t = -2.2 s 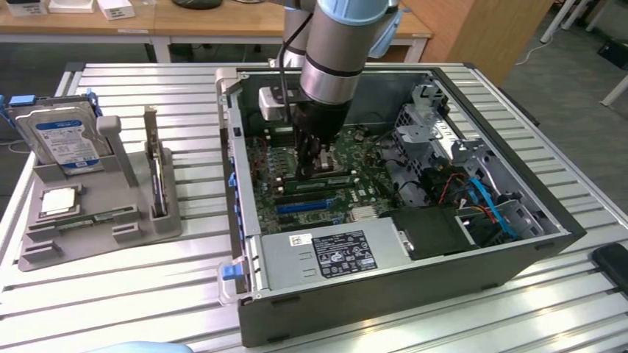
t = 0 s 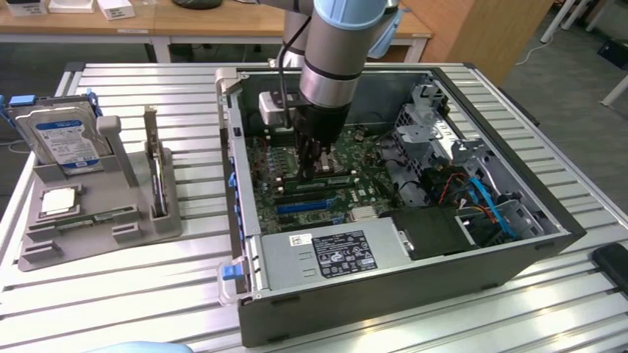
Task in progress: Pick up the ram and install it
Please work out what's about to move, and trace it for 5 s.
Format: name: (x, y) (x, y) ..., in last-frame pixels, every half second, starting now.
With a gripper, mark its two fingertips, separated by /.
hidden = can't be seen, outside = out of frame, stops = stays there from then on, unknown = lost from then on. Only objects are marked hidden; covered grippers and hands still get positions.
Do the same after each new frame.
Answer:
gripper: (304, 181)/(304, 181) (304, 182)/(304, 182) (305, 182)/(305, 182) (305, 182)/(305, 182) (306, 182)/(306, 182) (306, 183)/(306, 183) (307, 183)/(307, 183) (307, 183)/(307, 183) (307, 182)/(307, 182) (314, 176)/(314, 176) (316, 174)/(316, 174)

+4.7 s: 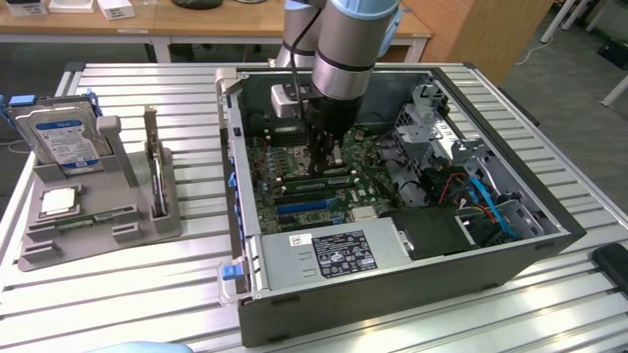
gripper: (315, 176)/(315, 176) (316, 173)/(317, 173) (319, 171)/(319, 171) (323, 169)/(323, 170) (325, 168)/(325, 168) (327, 165)/(327, 165) (329, 162)/(329, 162) (330, 157)/(330, 157) stops

